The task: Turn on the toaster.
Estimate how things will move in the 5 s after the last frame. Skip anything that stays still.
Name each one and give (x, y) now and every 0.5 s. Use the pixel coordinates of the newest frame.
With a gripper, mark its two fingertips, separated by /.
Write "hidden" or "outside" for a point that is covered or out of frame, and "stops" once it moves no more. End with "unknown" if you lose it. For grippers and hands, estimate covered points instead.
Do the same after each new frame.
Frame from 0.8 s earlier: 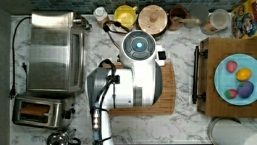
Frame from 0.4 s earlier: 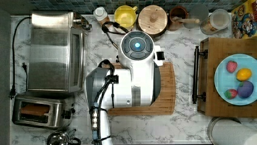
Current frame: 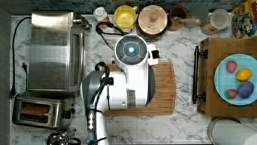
gripper: (130, 67)/(127, 64) (116, 77)/(112, 75) (98, 86)/(95, 85) (88, 100)/(84, 99) (79, 116)/(75, 116) (69, 117)/(65, 117) (66, 115)/(62, 115) (74, 118)/(71, 118) stops

